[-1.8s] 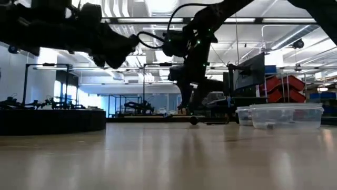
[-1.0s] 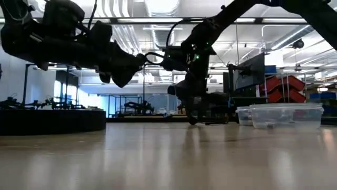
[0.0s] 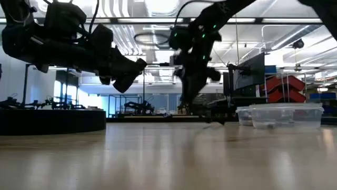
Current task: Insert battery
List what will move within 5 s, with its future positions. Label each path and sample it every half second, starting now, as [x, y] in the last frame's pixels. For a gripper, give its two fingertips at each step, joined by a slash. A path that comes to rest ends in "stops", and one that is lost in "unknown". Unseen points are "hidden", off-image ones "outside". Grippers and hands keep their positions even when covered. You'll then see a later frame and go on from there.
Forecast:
black flashlight body: [131, 75] [158, 78] [172, 83] [176, 90] [180, 98] [183, 104] [190, 107] stops
black flashlight tail cap with strap: [186, 104] [198, 85] [203, 78] [205, 78] [206, 79] [193, 55] [192, 57] [192, 64] [191, 70] [190, 76] [190, 77]
left gripper: [142, 73]/[137, 69] [167, 75]/[163, 71] [180, 78]/[176, 76] [185, 83]/[181, 81] [190, 88]/[186, 87] [193, 94]/[189, 92] [200, 96]/[195, 95] [201, 97]/[196, 97] [201, 99]/[196, 98] stops
right gripper: [187, 107]/[182, 105] [198, 88]/[192, 84] [203, 81]/[197, 76] [205, 81]/[199, 76] [206, 82]/[200, 76] [192, 56]/[188, 51] [191, 57]/[187, 52] [191, 64]/[187, 60] [190, 71]/[187, 66] [189, 77]/[186, 72] [189, 78]/[185, 73]

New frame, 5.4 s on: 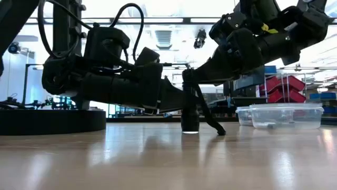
left gripper: [201, 100]/[196, 99] [201, 101]/[196, 100] [201, 102]/[196, 101] [201, 105]/[196, 103] [202, 105]/[197, 104] stops
right gripper: [189, 78]/[185, 73] [187, 78]/[184, 73] [191, 70]/[187, 66] [189, 73]/[186, 71] [189, 71]/[186, 68] [189, 70]/[185, 67] [186, 75]/[183, 73] [185, 79]/[180, 77] [183, 81]/[179, 79] stops

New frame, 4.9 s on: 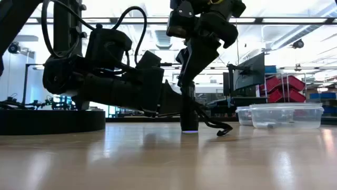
black flashlight tail cap with strap: [187, 83] [183, 60] [185, 55] [187, 68] [190, 74] [192, 78] [192, 78] [191, 79] [188, 79] [185, 80] [185, 82]
left gripper: [203, 107]/[199, 105] [203, 107]/[199, 105] [203, 107]/[199, 105] [204, 105]/[199, 103] [204, 105]/[200, 103] [204, 106]/[200, 104] [208, 101]/[199, 100] [209, 98]/[198, 98] [207, 96]/[196, 96] [200, 98]/[191, 98] [194, 103]/[189, 102]
right gripper: [183, 87]/[179, 84] [180, 68]/[176, 65] [181, 59]/[178, 54] [183, 70]/[179, 65] [185, 75]/[182, 70] [188, 78]/[185, 73] [187, 78]/[184, 74] [187, 79]/[183, 74] [184, 80]/[181, 75] [182, 81]/[178, 77] [181, 83]/[178, 78]

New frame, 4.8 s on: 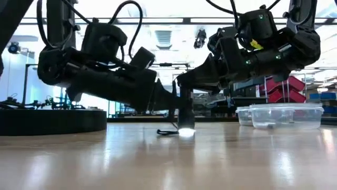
black flashlight tail cap with strap: [185, 81] [185, 82] [188, 84] stops
left gripper: [192, 104]/[187, 102] [198, 101]/[191, 100] [199, 103]/[189, 101] [194, 98]/[185, 97] [197, 99]/[188, 99] [197, 99]/[188, 99] [200, 99]/[192, 99] [204, 99]/[197, 98] stops
right gripper: [181, 83]/[177, 78] [181, 83]/[178, 79] [182, 85]/[179, 81] [182, 86]/[179, 82] [182, 86]/[179, 82] [181, 86]/[179, 82] [183, 86]/[180, 82] [184, 86]/[182, 82] [188, 87]/[185, 83] [193, 90]/[189, 85] [192, 91]/[187, 86]

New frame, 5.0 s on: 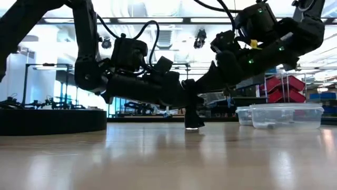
black flashlight body: [191, 106] [191, 106] [190, 106] [190, 106] [189, 106] [189, 106] [187, 105] [188, 106] [182, 103] [173, 80] [180, 107]
black flashlight tail cap with strap: [190, 85] [189, 86] [188, 85] [187, 85] [188, 84] [188, 83] [187, 83] [186, 82] [183, 79] [175, 55] [177, 73]
left gripper: [204, 101]/[197, 99] [203, 103]/[197, 102] [203, 104]/[197, 103] [203, 105]/[197, 103] [203, 106]/[197, 104] [204, 107]/[197, 106] [203, 107]/[196, 106] [203, 107]/[195, 106] [195, 104]/[185, 102] [188, 81]/[176, 80] [187, 83]/[172, 89]
right gripper: [192, 91]/[187, 86] [184, 88]/[181, 83] [183, 87]/[180, 82] [183, 86]/[180, 81] [183, 85]/[180, 80] [183, 84]/[180, 80] [182, 83]/[179, 79] [182, 83]/[179, 79] [179, 79]/[175, 74] [173, 54]/[171, 49] [174, 74]/[171, 70]

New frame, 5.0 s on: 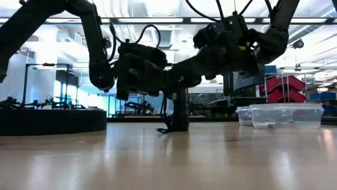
black flashlight tail cap with strap: [177, 73] [180, 74] [182, 63] [184, 64] [184, 68] [185, 72] [185, 72] [184, 73] stops
left gripper: [187, 83]/[172, 89] [190, 86]/[172, 96] [190, 73]/[173, 89] [190, 79]/[173, 95] [191, 80]/[172, 89] [193, 88]/[174, 90] [193, 92]/[176, 94] [194, 94]/[179, 96] [195, 97]/[181, 98] stops
right gripper: [174, 74]/[171, 70] [175, 75]/[172, 71] [178, 64]/[175, 59] [180, 65]/[177, 60] [180, 68]/[177, 63] [181, 72]/[178, 67] stops

